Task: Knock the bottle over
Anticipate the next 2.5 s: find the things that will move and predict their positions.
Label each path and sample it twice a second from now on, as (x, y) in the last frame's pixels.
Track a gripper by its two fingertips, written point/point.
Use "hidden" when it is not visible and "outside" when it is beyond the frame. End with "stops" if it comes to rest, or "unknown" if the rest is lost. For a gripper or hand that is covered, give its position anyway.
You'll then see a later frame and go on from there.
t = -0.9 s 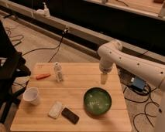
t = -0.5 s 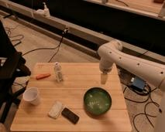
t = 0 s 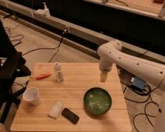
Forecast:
robot's right gripper: (103, 82)/(102, 72) (103, 77)/(102, 76) (91, 71)/(91, 70) (78, 67)/(78, 66) (65, 63)/(65, 62) (57, 64)/(57, 64)

